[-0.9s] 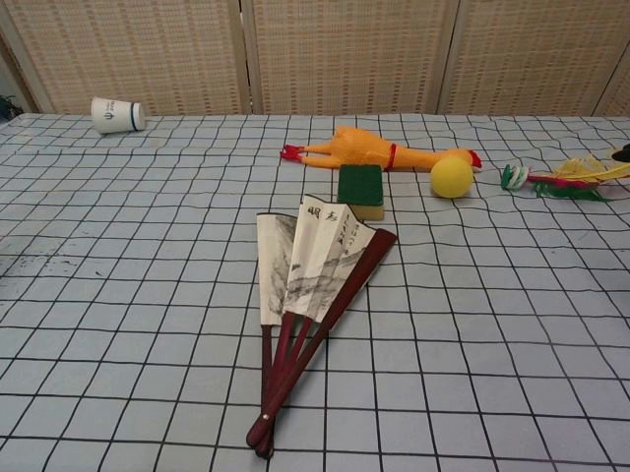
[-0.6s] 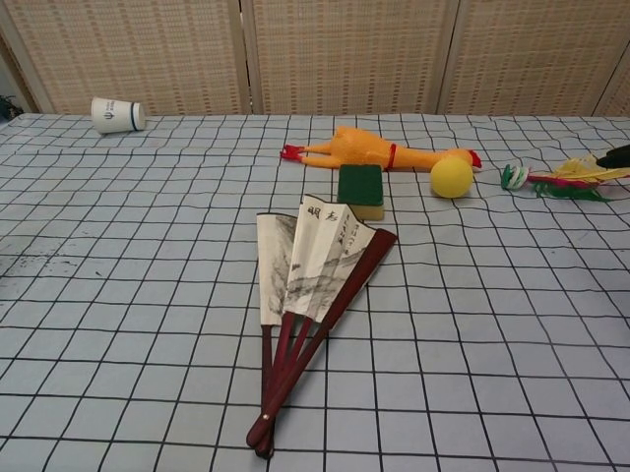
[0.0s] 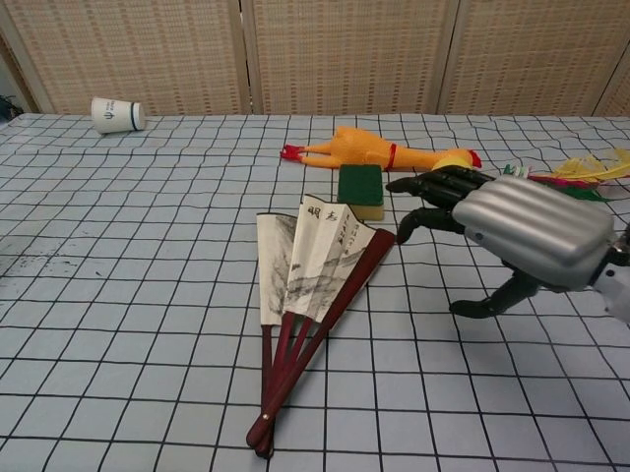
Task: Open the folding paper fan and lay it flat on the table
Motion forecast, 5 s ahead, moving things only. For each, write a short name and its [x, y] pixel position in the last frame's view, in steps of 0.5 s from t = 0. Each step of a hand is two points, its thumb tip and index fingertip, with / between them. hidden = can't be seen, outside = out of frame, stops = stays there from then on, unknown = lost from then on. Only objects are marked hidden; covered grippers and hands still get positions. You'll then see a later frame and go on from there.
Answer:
folding paper fan: [311, 287] [311, 288] [309, 290] [302, 287] [278, 273] [182, 190] [100, 116] [86, 104] [77, 102] [81, 100] [104, 92]
right robot hand: [451, 308]/[399, 243] [395, 313]/[352, 263] [369, 312]/[341, 279] [343, 297]/[323, 276] [314, 260]/[303, 252] [263, 165]/[258, 154] [211, 88]/[211, 72] [181, 74]/[184, 60] [166, 77]/[168, 61] [171, 75]/[173, 58] [196, 55]/[198, 35]
left robot hand: outside outside outside outside outside outside outside [31, 214]/[46, 183] [65, 191]/[41, 170] [59, 160]/[36, 155] [46, 160]/[26, 151]

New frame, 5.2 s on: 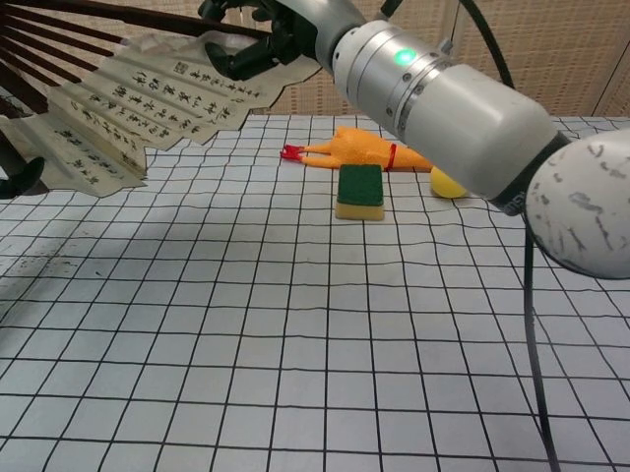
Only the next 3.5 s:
folding paper fan: [115, 88] [131, 79] [172, 80] [195, 104] [242, 152] [292, 211] [337, 242] [338, 243]
right robot hand: [208, 46]/[210, 25] [268, 27]/[264, 16] [323, 22]/[319, 12] [367, 50]/[361, 41] [408, 113]/[402, 103] [447, 192]/[437, 169] [521, 264]/[494, 218] outside
left robot hand: [40, 160]/[22, 149] [26, 159]/[11, 144] [5, 166]/[7, 145] [0, 178]/[10, 156] [4, 201]/[15, 165] [16, 224]/[23, 160] outside outside

